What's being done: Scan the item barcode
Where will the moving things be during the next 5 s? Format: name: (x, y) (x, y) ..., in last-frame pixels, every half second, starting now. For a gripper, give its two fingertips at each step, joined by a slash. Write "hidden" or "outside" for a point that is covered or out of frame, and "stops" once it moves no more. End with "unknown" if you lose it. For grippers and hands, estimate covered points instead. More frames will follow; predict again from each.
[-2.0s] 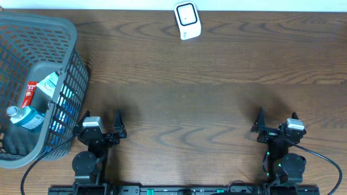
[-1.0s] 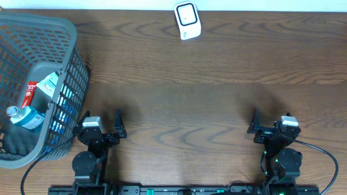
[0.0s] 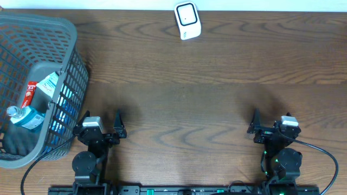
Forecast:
robot's left gripper: (89, 112)/(117, 111) (89, 112)/(117, 111) (89, 112)/(117, 111) (94, 111)/(122, 112) (89, 99)/(118, 98) (102, 88)/(129, 89) (17, 65)/(46, 35) outside/(6, 52) (4, 118)/outside (26, 117)/(18, 92) (28, 124)/(20, 100)

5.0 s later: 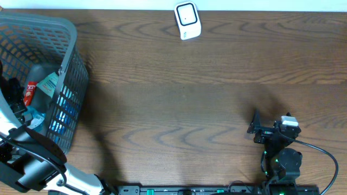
teal mouthwash bottle: (28, 118) (29, 116) (30, 117) (30, 117) (25, 105) (13, 72) (68, 50) (128, 67) (157, 78) (173, 82) (176, 84)
robot's left gripper: (28, 124)/(20, 100) (32, 130)/(24, 107) (27, 131)/(21, 114) (23, 128)/(20, 120) (18, 119)/(17, 109) outside (46, 53)/(46, 39) (115, 66)/(122, 55) (158, 78)/(165, 71) (163, 77)/(171, 71) (167, 83)/(172, 75)

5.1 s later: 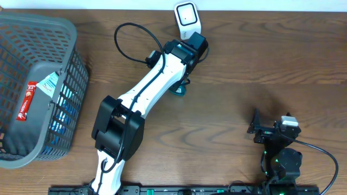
pale green wipes packet: (53, 88) (53, 88) (53, 88) (53, 88) (53, 88) (53, 88) (53, 88) (51, 89) (43, 96) (42, 117) (46, 133)
robot's left gripper: (167, 83)/(172, 75) (162, 89)/(174, 72) (140, 50)/(163, 30) outside/(10, 42) (25, 88)/(47, 68) (39, 92)/(59, 75) (47, 97)/(67, 82) (56, 95)/(66, 87) (20, 80)/(31, 69) (33, 65)/(46, 52) (13, 88)/(29, 55)

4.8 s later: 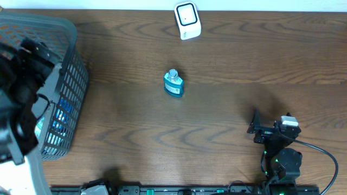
pale green wipes packet: (46, 133) (46, 133) (46, 133) (46, 133) (46, 133) (21, 116) (47, 71) (151, 49) (193, 85) (218, 107) (218, 107)
robot's left gripper: (21, 73)/(42, 44) (11, 118)/(20, 86) (25, 134)/(37, 108) (37, 144)/(50, 121) (42, 147)/(46, 140) (21, 127)/(24, 119) (20, 69)/(25, 59) (175, 43)/(186, 41) (216, 93)/(225, 94) (217, 88)/(226, 89) (219, 95)/(220, 95)

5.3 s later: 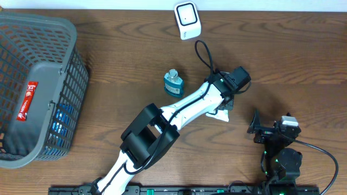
robot's left gripper: (217, 103)/(218, 103) (219, 101)/(220, 101) (220, 108)/(221, 108) (211, 83)/(237, 90) (32, 55)/(64, 29) (17, 114)/(27, 82) (55, 136)/(44, 114) (61, 134)/(47, 114) (57, 130)/(56, 128) (51, 119)/(47, 110) (57, 124)/(48, 101)

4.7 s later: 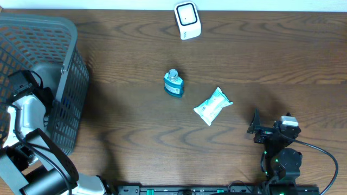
blue Oreo cookie pack: (59, 115) hidden hidden (46, 77) (56, 57) (137, 81) (150, 93) (150, 95) (150, 98) (148, 100) (146, 103)
robot's left gripper: (56, 124)/(47, 101) (58, 122)/(49, 100) (51, 108)/(50, 106) (17, 74)/(16, 72) (53, 56)/(53, 54) (136, 76)/(138, 75) (149, 93)/(151, 93) (144, 86)/(151, 85) (146, 86)/(147, 86) (145, 99)/(146, 98) (135, 100)/(152, 97)

